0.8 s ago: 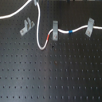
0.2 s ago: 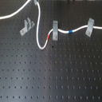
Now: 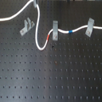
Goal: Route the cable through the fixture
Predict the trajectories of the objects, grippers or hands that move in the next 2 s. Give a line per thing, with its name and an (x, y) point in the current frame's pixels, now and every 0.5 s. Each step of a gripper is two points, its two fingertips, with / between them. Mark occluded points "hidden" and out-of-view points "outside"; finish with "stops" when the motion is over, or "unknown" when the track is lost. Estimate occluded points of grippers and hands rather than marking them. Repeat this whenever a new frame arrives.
white cable: (42, 49) (41, 47) (42, 45) (42, 42) (43, 39)
robot gripper: (35, 8)/(37, 7) (30, 12)/(32, 11) (26, 15)/(29, 14) (25, 16)/(27, 15) (22, 18)/(24, 17)

